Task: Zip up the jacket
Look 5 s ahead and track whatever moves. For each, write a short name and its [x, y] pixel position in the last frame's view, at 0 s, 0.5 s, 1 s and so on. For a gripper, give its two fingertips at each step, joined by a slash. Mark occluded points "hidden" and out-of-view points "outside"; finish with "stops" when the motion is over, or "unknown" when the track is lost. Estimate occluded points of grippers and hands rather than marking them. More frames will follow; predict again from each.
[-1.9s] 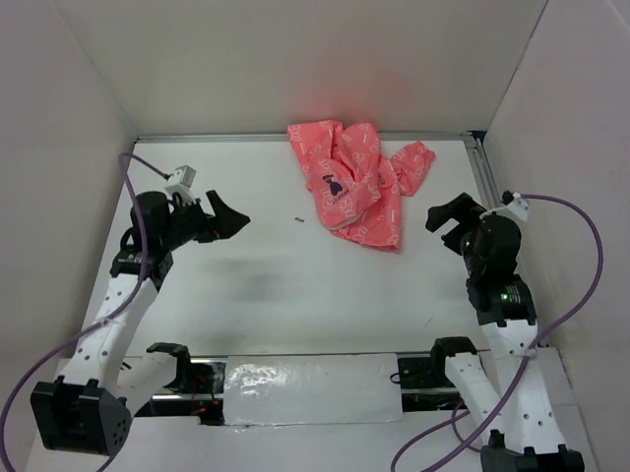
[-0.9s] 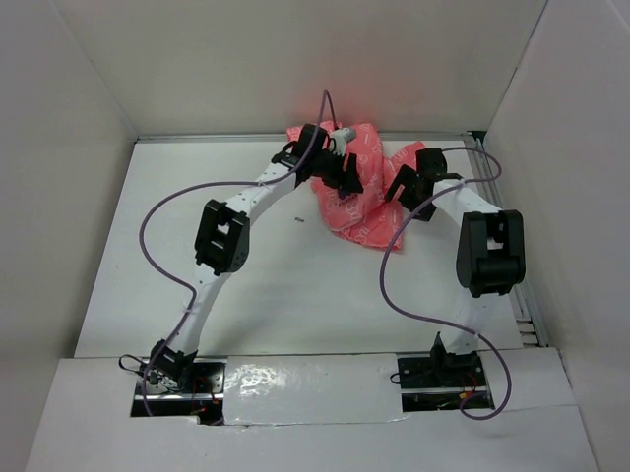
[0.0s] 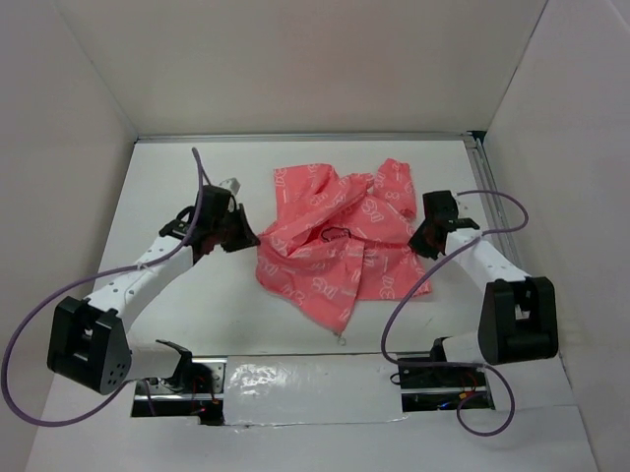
pink hooded jacket: [342, 242] [342, 251] [343, 254] [343, 241] [341, 234] [334, 230] [321, 230] [321, 230] [321, 230] [321, 228] [325, 223]
robot's left gripper: [258, 240]/[258, 240] [261, 221]/[289, 222] [324, 233]/[335, 241] [298, 200]/[298, 200] [228, 144]/[228, 144] [248, 146]/[267, 139] [252, 187]/[274, 179] [320, 265]/[336, 274] [315, 192]/[338, 201] [326, 233]/[326, 233] [237, 187]/[237, 187]
robot's right gripper: [415, 250]/[415, 250] [401, 232]/[431, 248] [391, 233]/[415, 240] [414, 212]/[414, 212] [488, 158]/[488, 158] [411, 162]/[412, 162] [397, 195]/[427, 207] [377, 243]/[403, 258] [338, 275]/[364, 285] [363, 274]/[363, 274] [431, 257]/[431, 257]

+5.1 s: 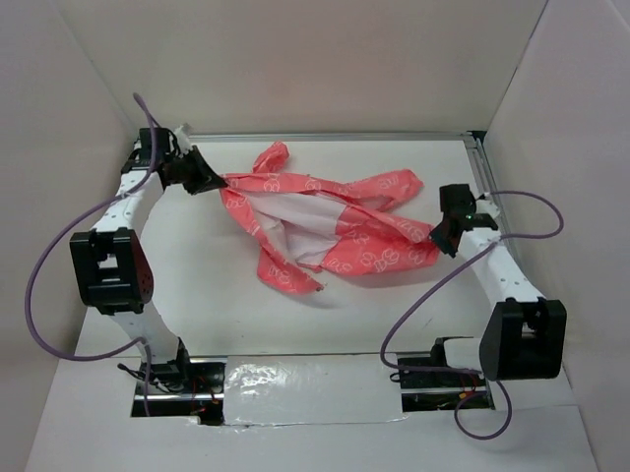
pink hooded jacket: [326, 222] [322, 230] [321, 234] [321, 234] [321, 234] [325, 231] [333, 241] [336, 243] [331, 244] [330, 236] [311, 218]
robot's left gripper: [225, 183]/[225, 183] [226, 213]/[226, 213] [226, 210]/[250, 197] [308, 174]/[329, 184] [314, 202]/[314, 202] [240, 179]/[240, 179] [244, 278]/[251, 274] [263, 259]/[288, 252] [342, 202]/[363, 207] [354, 207]/[374, 216] [286, 180]/[305, 178]
robot's right gripper: [442, 247]/[442, 247] [454, 211]/[454, 211] [422, 195]/[453, 211] [399, 251]/[426, 271] [402, 263]/[406, 266] [439, 225]/[439, 225] [447, 176]/[447, 176] [408, 191]/[435, 208] [384, 269]/[411, 288] [377, 261]/[403, 278] [374, 266]/[401, 283]

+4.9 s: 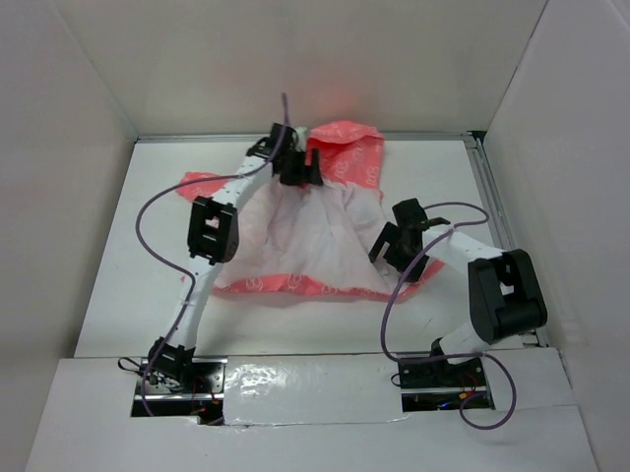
pink hooded jacket: [313, 218] [295, 218] [292, 218] [292, 216] [292, 213] [290, 210] [287, 210] [277, 211] [275, 219] [273, 225] [280, 228]
robot's left gripper: [300, 184]/[320, 184] [279, 178]/[299, 173] [239, 185]/[261, 177] [274, 274]/[295, 266] [289, 237]/[307, 229] [267, 235]/[288, 228] [218, 288]/[238, 266] [205, 301]/[218, 272] [185, 306]/[192, 274] [179, 302]/[186, 271] [181, 280]/[181, 280]
robot's right gripper: [373, 263]/[400, 279] [376, 239]/[402, 257] [416, 251]/[439, 275] [423, 265]/[443, 290] [436, 240]/[452, 262] [438, 243]/[451, 261] [445, 241]/[445, 241] [329, 240]/[329, 240] [317, 331]/[319, 327] [314, 296]/[340, 279] [336, 291]/[364, 288]

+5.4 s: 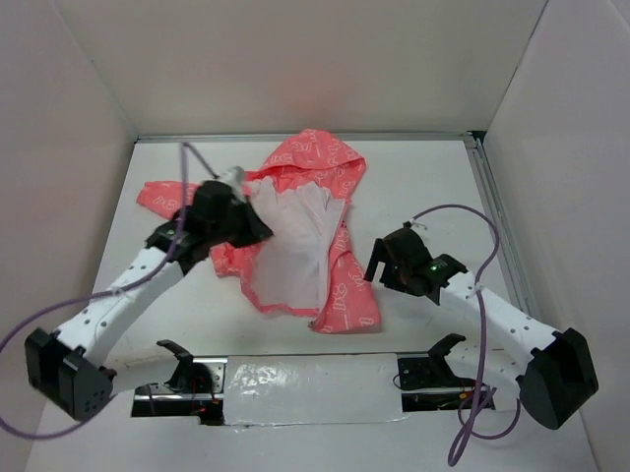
pink hooded jacket: [288, 230] [296, 253] [297, 258] [293, 243] [292, 229] [292, 219] [293, 220] [293, 227] [293, 227] [292, 226] [289, 224]
robot's left gripper: [271, 232]/[271, 232] [272, 357]/[284, 362] [267, 333]/[298, 338] [272, 281]/[272, 281] [277, 241]/[282, 239] [250, 301]/[275, 291] [248, 307]/[271, 296] [244, 304]/[266, 292] [275, 295]/[300, 293] [300, 300]/[328, 300] [287, 291]/[310, 283]
robot's right gripper: [367, 275]/[398, 285] [372, 281]/[402, 291] [357, 307]/[389, 313] [367, 287]/[372, 289] [357, 223]/[387, 235] [291, 249]/[324, 249] [297, 266]/[329, 264] [347, 294]/[382, 296] [354, 273]/[387, 283] [361, 271]/[391, 281] [313, 282]/[343, 281]

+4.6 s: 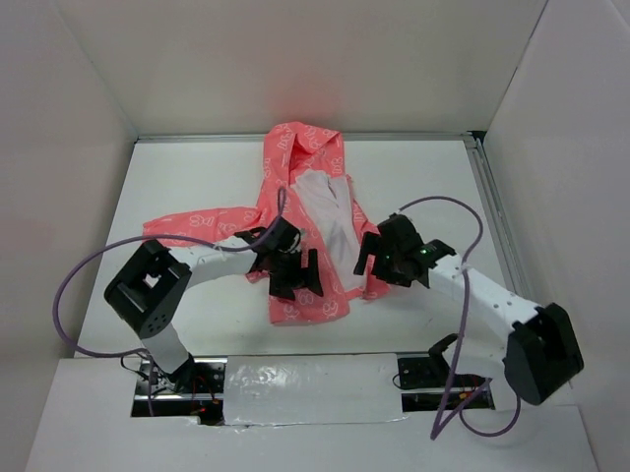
robot's left gripper: [295, 298]/[321, 294] [286, 292]/[308, 284] [281, 296]/[303, 289] [279, 297]/[302, 291] [280, 297]/[302, 292] [279, 297]/[302, 293] [273, 292]/[293, 284] [279, 288]/[299, 284] [312, 266]/[324, 272] [331, 267]/[334, 272] [339, 280]/[339, 280]
robot's right gripper: [356, 271]/[386, 280] [310, 285]/[341, 283] [317, 277]/[347, 281] [336, 287]/[357, 293] [330, 289]/[351, 294] [328, 292]/[335, 293] [353, 300]/[357, 301] [350, 286]/[350, 286] [346, 255]/[346, 255] [342, 253]/[342, 253] [343, 249]/[343, 249]

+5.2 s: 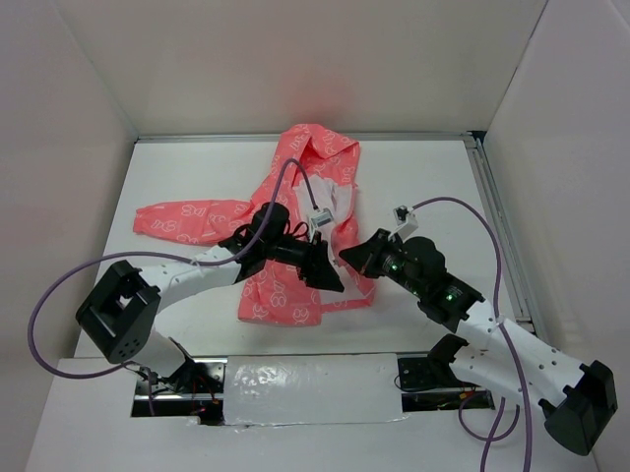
robot's left gripper: [339, 278]/[344, 287] [315, 252]/[322, 257] [335, 251]/[337, 253] [344, 251]/[344, 251] [347, 251]/[347, 251] [349, 251]/[349, 251] [348, 253]/[348, 253] [348, 253]/[348, 253] [317, 261]/[331, 266] [293, 315]/[318, 317] [294, 313]/[315, 314]
robot's right gripper: [341, 252]/[341, 252] [341, 258]/[341, 258] [340, 261]/[340, 261] [336, 265]/[338, 265] [337, 266]/[343, 266] [338, 264]/[343, 264] [338, 267]/[343, 267] [338, 273]/[338, 273] [355, 273]/[355, 273] [358, 276]/[358, 276] [360, 280]/[360, 280]

